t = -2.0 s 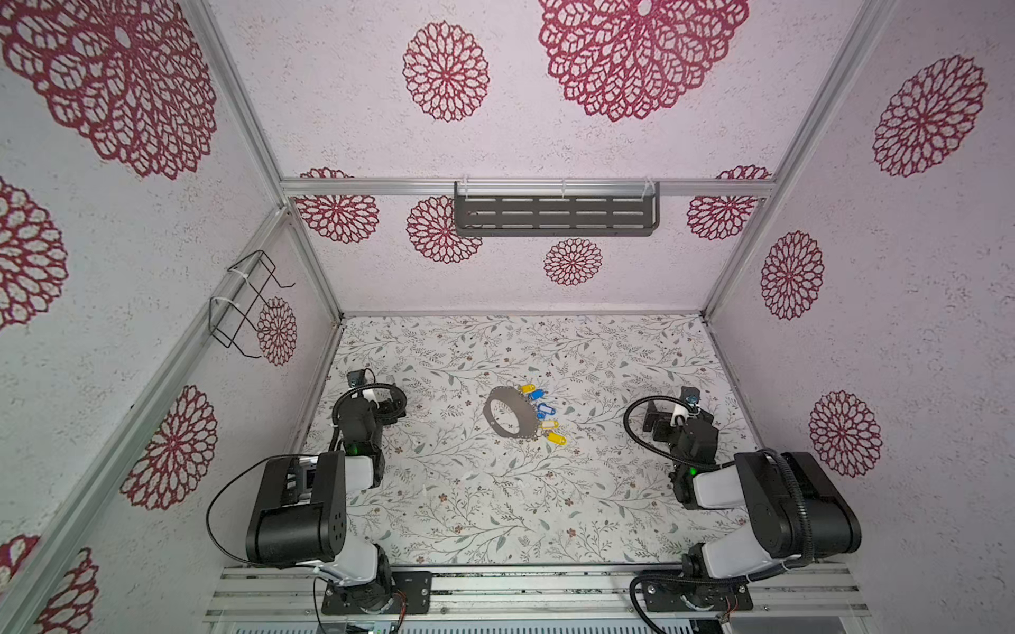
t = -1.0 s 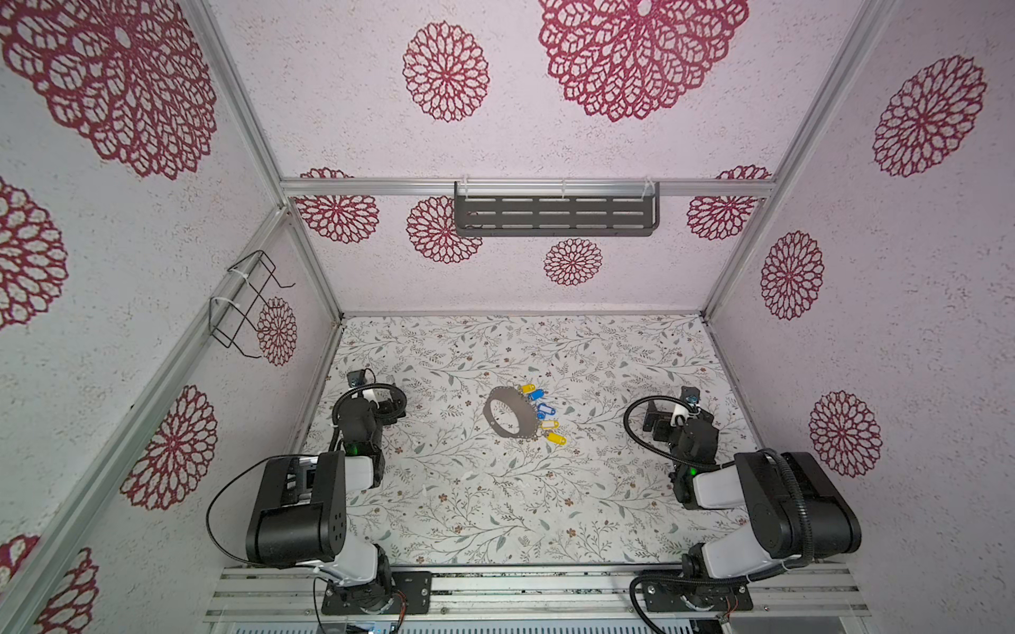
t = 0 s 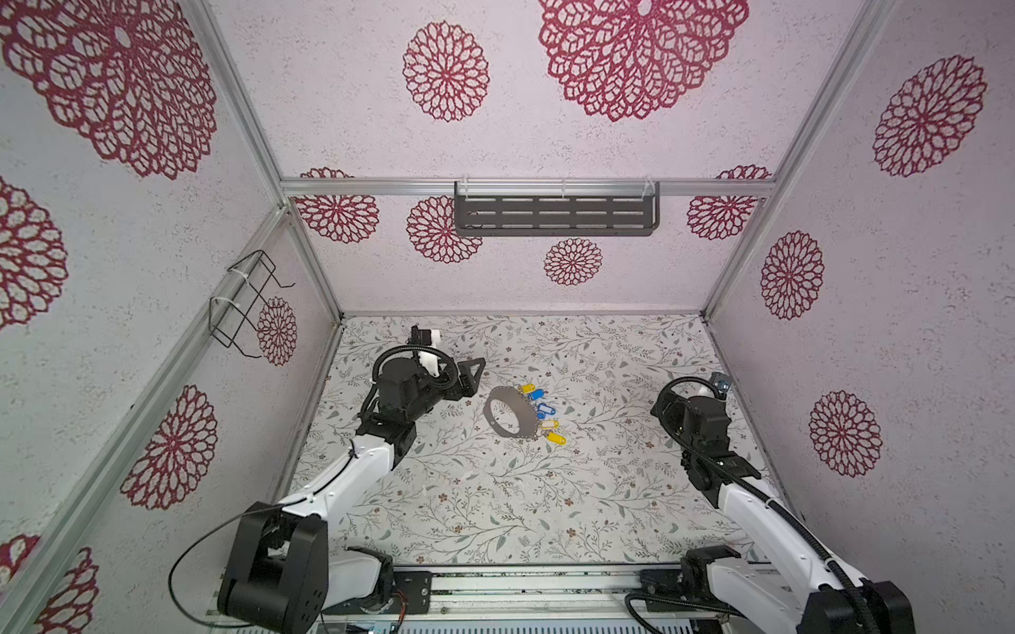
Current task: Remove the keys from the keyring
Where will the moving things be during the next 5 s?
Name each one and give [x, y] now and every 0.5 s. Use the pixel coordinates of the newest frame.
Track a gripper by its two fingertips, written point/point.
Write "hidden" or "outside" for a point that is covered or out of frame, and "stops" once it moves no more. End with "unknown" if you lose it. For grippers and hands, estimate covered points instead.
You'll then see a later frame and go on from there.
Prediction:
robot's left gripper: [455, 361]/[484, 362] [457, 376]/[487, 377] [421, 381]/[455, 375] [424, 402]/[453, 389] [466, 369]/[500, 375] [535, 396]/[543, 412] [531, 431]/[532, 441] [540, 421]/[541, 428] [542, 423]/[543, 431] [542, 425]/[544, 435] [542, 429]/[544, 440]
robot's right gripper: [664, 392]/[703, 410] [622, 422]/[637, 432] [549, 411]/[562, 414] [562, 418]/[571, 418] [608, 422]/[628, 426] [623, 423]/[644, 430] stops

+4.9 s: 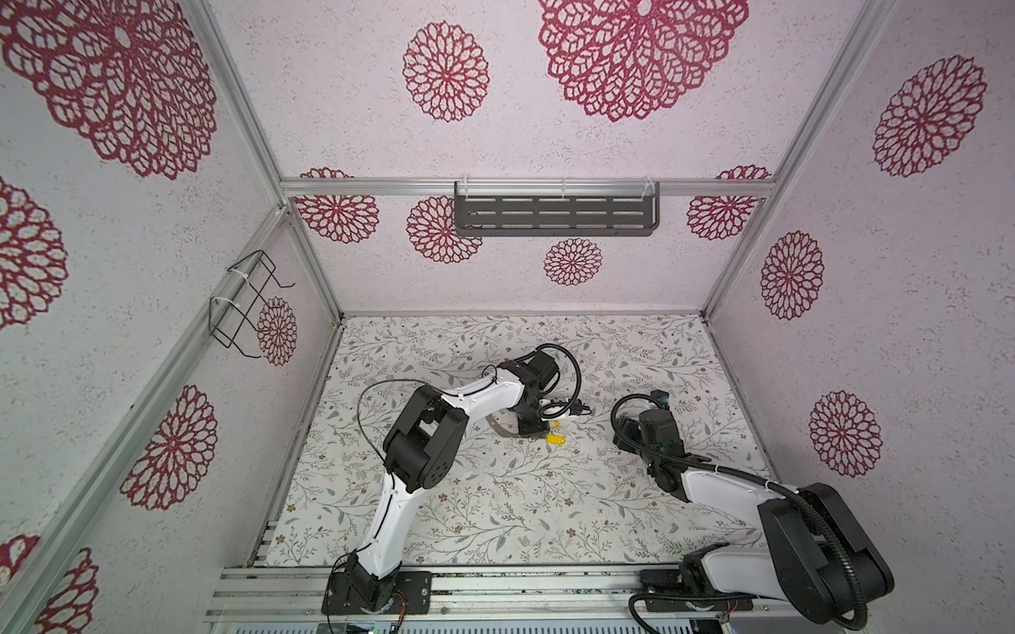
grey keyring plate with tagged keys: [520, 412] [515, 417] [509, 423] [509, 416] [518, 409] [555, 412] [539, 404] [539, 445] stops
robot's left gripper: [542, 428]/[544, 439] [542, 432]/[543, 435] [538, 428]/[538, 428] [538, 405]/[538, 405] [538, 387]/[538, 387] [546, 375]/[546, 376] [551, 370]/[551, 371] [555, 367]/[555, 367] [477, 409]/[495, 413] [475, 452]/[495, 445] [501, 434]/[517, 424]
robot's right gripper: [617, 422]/[639, 429] [617, 422]/[638, 430] [616, 423]/[637, 430] [616, 423]/[638, 430] [617, 420]/[638, 427] [608, 372]/[614, 372] [580, 374]/[583, 374] [575, 379]/[578, 378] [557, 432]/[562, 431] [550, 420]/[557, 419] [554, 427]/[561, 426]

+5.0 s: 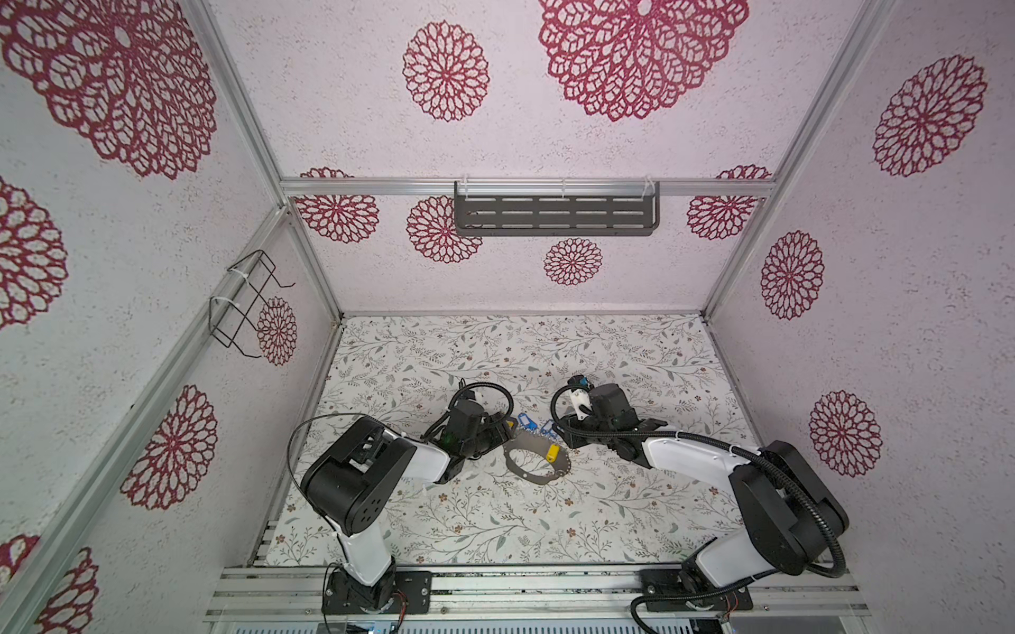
grey keyring plate with tagged keys: [536, 452] [536, 452] [536, 452] [536, 452] [536, 452] [538, 452] [541, 449] [544, 422] [541, 405] [534, 403] [532, 401]
robot's left gripper: [501, 434]/[517, 424] [518, 420]/[537, 416] [495, 417]/[511, 416] [499, 415]/[507, 416] [507, 427]/[513, 427] [510, 428]/[511, 428] [519, 414]/[520, 414] [530, 370]/[531, 370] [536, 369]/[537, 368] stops
robot's right gripper: [554, 427]/[561, 426] [556, 430]/[563, 428] [560, 438]/[567, 436] [562, 440]/[569, 438] [564, 439]/[571, 438] [565, 438]/[572, 437] [569, 429]/[576, 428] [579, 402]/[585, 399] [561, 389]/[566, 385] [541, 396]/[551, 388] [535, 390]/[547, 379]

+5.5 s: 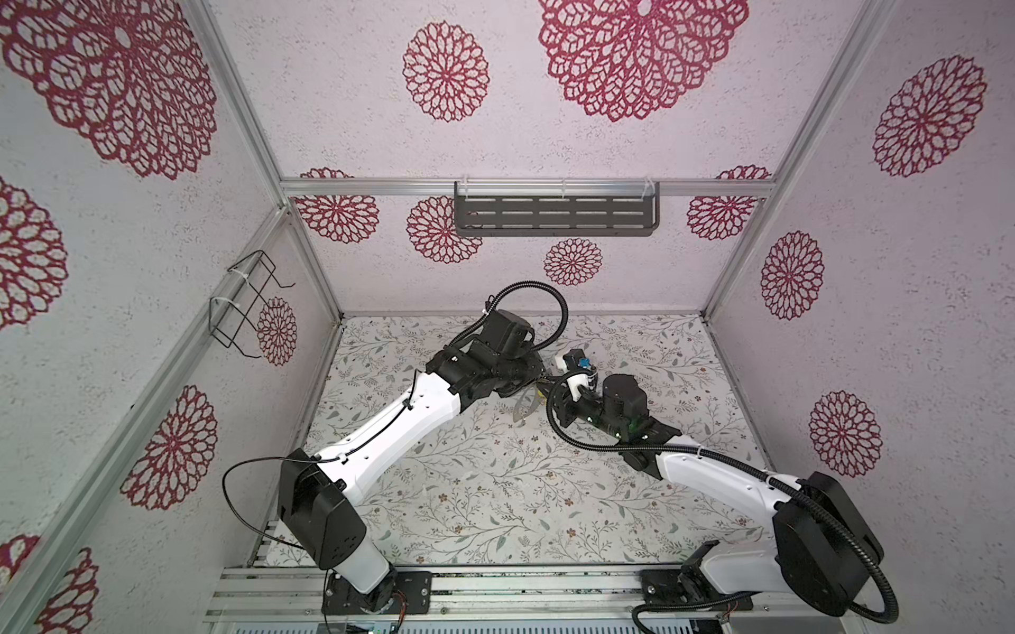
grey keyring plate with tagged keys: [530, 399] [537, 402] [536, 404] [530, 404] [543, 403] [544, 408] [549, 410] [560, 402] [571, 404] stops
robot's left gripper: [540, 369]/[541, 369] [538, 367]/[538, 366] [526, 370]/[540, 361] [484, 348]/[519, 359] [522, 364]/[545, 377] [517, 355]/[536, 368] [514, 336]/[527, 353] [533, 359]/[540, 372] [552, 364]/[557, 376] [568, 365]/[571, 374] [568, 370]/[571, 380]
robot's right gripper: [537, 385]/[542, 381] [546, 381]/[547, 380] [549, 376]/[550, 375] [549, 379]/[550, 379] [553, 376]/[554, 375] [570, 370]/[570, 369] [580, 371]/[581, 370] stops

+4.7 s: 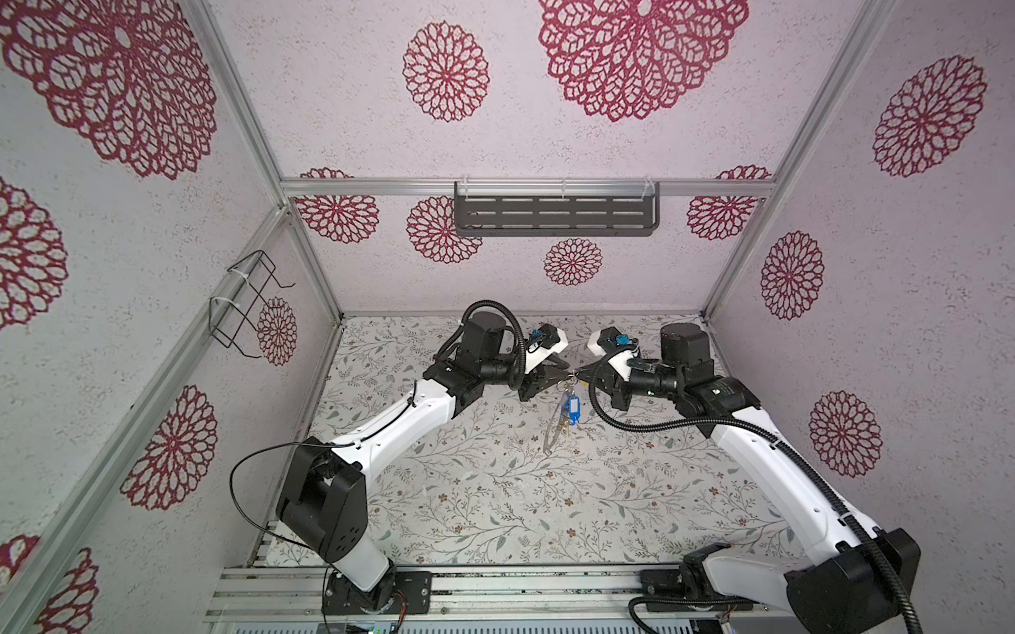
robot's left gripper: [569, 368]/[572, 378] [567, 372]/[570, 383] [564, 370]/[569, 385] [566, 369]/[570, 384] [572, 372]/[576, 385] [574, 377]/[574, 379] [572, 378]/[573, 379] [566, 381]/[566, 382] [562, 393]/[562, 394] stops
robot's right gripper: [577, 374]/[578, 373] [578, 373]/[578, 372] [578, 373]/[578, 372] [578, 373]/[578, 372] [578, 373]/[578, 372] [578, 375]/[579, 373] [580, 376]/[580, 375] [586, 383]/[593, 376] [569, 390]/[573, 383] [562, 394]/[566, 386] [575, 395]/[581, 385]

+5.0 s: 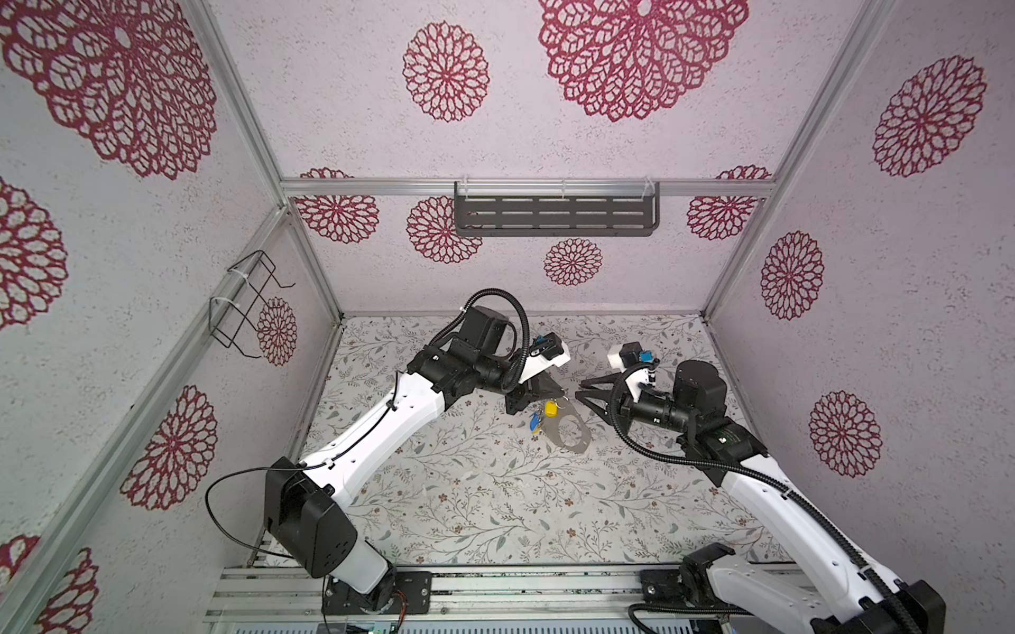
grey keyring plate with tagged keys: [563, 425] [549, 426] [562, 419] [555, 418] [551, 419] [553, 407] [555, 395] [556, 396] [553, 394] [551, 396] [563, 401]
robot's left gripper: [563, 394]/[563, 395] [563, 393]/[564, 394] [563, 393]/[563, 393] [560, 387]/[560, 388] [532, 349]/[551, 369] [530, 334]/[542, 338] [551, 344]/[558, 347] [561, 352]/[564, 353] [561, 355]/[561, 355] [559, 357]/[560, 357] [566, 365]/[567, 365]
robot's right gripper: [575, 395]/[581, 385] [564, 398]/[569, 389] [561, 395]/[565, 388] [558, 390]/[558, 390] [560, 390]/[560, 389] [563, 371]/[563, 371] [562, 365]/[562, 364] [561, 364]/[561, 364] [562, 361]/[562, 360] [575, 353]/[577, 349] [564, 369]/[565, 368]

